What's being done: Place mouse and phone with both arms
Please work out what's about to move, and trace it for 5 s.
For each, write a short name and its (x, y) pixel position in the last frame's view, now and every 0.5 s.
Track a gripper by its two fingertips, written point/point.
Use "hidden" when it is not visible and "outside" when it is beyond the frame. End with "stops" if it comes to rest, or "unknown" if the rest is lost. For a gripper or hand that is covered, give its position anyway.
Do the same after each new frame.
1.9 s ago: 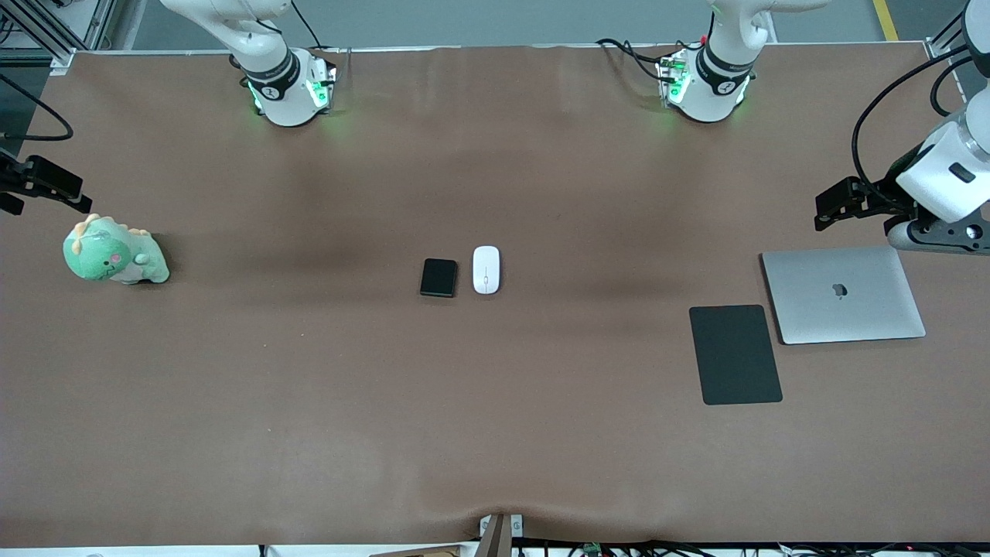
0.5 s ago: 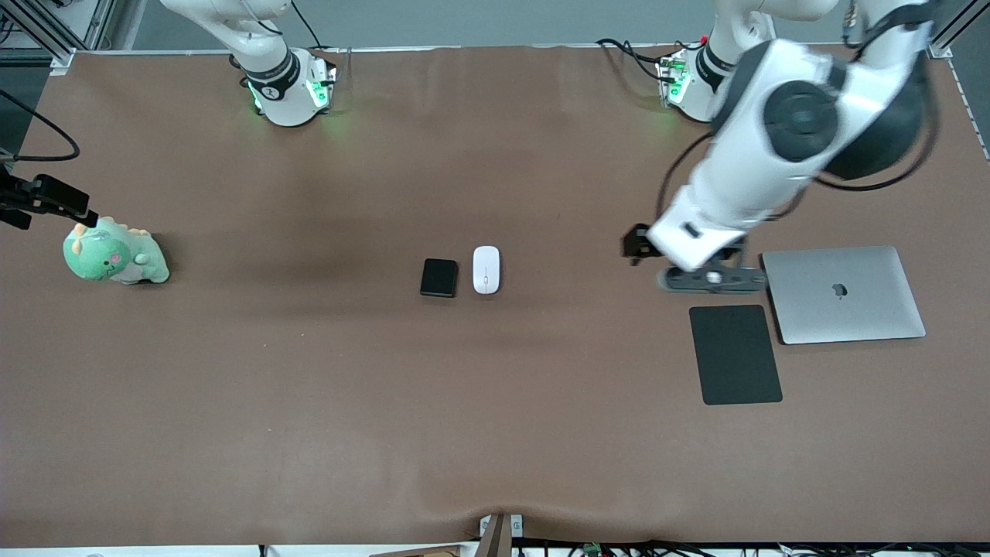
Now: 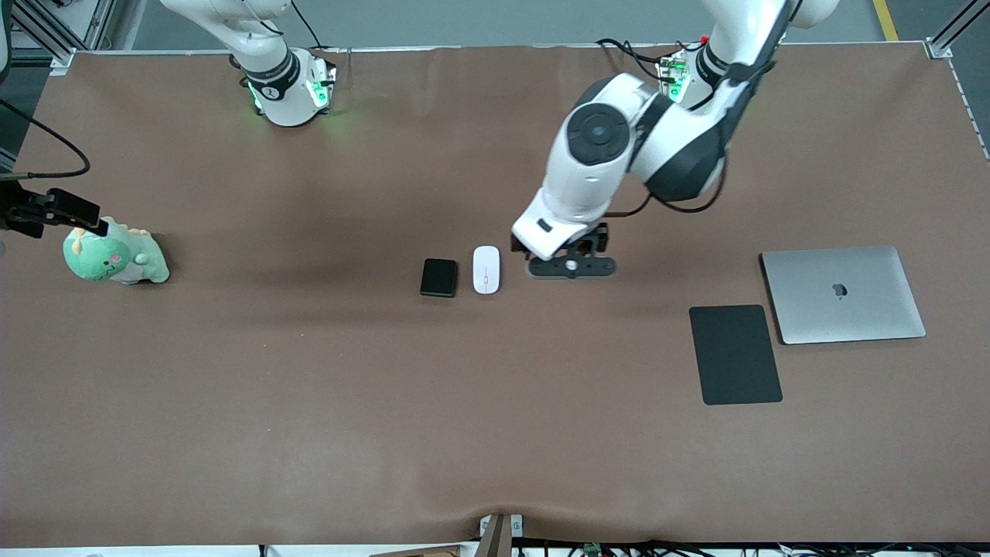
white computer mouse: (486, 269) (486, 269) (486, 269) (486, 269) (486, 269) (486, 269) (491, 279) (544, 301) (626, 330) (708, 354) (740, 363)
robot's left gripper: (527, 256)/(577, 256) (486, 265)/(531, 264) (465, 274)/(507, 272) (464, 275)/(504, 273) (465, 270)/(504, 268) (474, 272)/(499, 271) (471, 280)/(498, 277) (513, 299)/(543, 294) (600, 323)/(633, 319) (688, 340)/(720, 339) (721, 341)/(752, 342)
robot's right gripper: (45, 232)/(105, 231) (46, 234)/(106, 232) (57, 243)/(116, 240) (77, 258)/(134, 254) (111, 286)/(165, 280) (153, 298)/(206, 289) (193, 301)/(243, 295) (264, 299)/(314, 296) (330, 305)/(377, 301) (364, 305)/(408, 301) (389, 307)/(430, 304)

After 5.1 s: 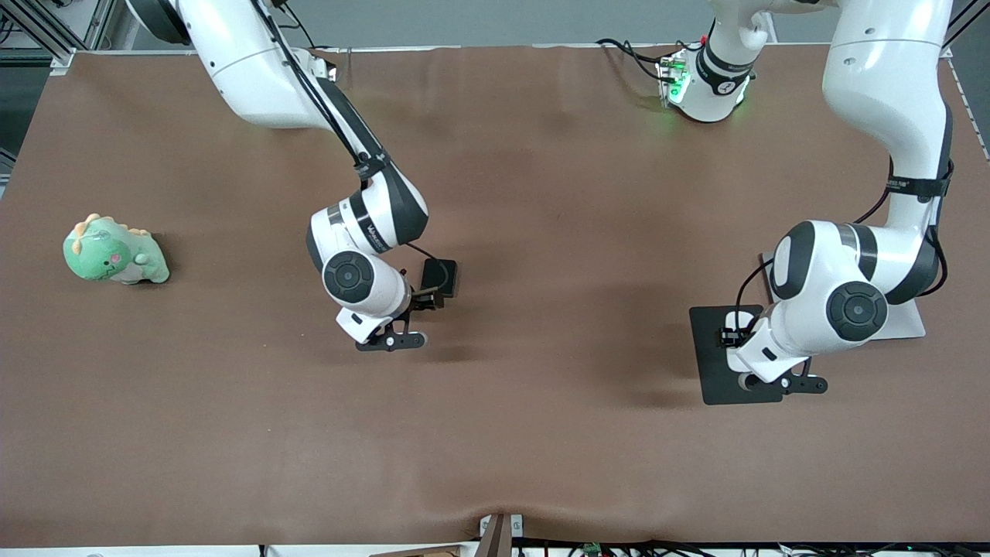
small black phone: (439, 277) (439, 277) (439, 277) (436, 278) (420, 280) (404, 283) (357, 283) (311, 283) (257, 285) (237, 285) (237, 285)
robot's left gripper: (724, 344)/(754, 345) (728, 359)/(757, 358) (723, 366)/(750, 366) (727, 375)/(754, 374) (722, 377)/(763, 375) (774, 359)/(823, 359) (818, 309)/(875, 314) (823, 246)/(887, 253) (835, 224)/(902, 231) (838, 196)/(907, 203) (830, 191)/(898, 199)
robot's right gripper: (392, 308)/(433, 305) (400, 305)/(440, 303) (418, 284)/(456, 284) (419, 277)/(457, 277) (421, 278)/(452, 279) (396, 280)/(427, 283) (339, 281)/(371, 283) (300, 282)/(330, 281) (244, 287)/(274, 284) (221, 287)/(251, 283) (218, 287)/(254, 281)

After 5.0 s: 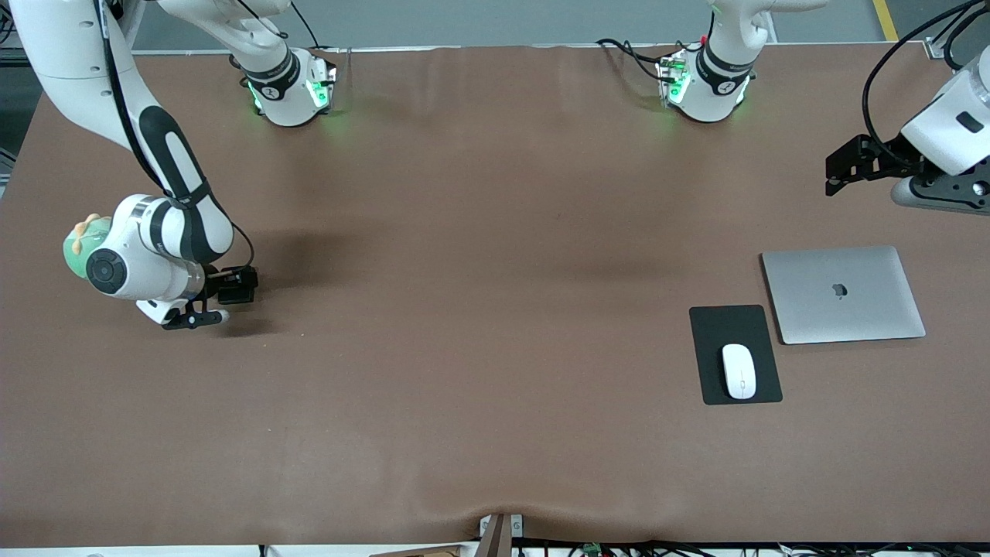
robot's right gripper: (218, 287)/(254, 281) (207, 306)/(245, 300) (156, 332)/(200, 322) (90, 368)/(145, 356) outside/(66, 379) outside/(28, 358) outside/(43, 239) outside/(38, 199) outside/(51, 187) outside/(68, 189) outside/(60, 190)

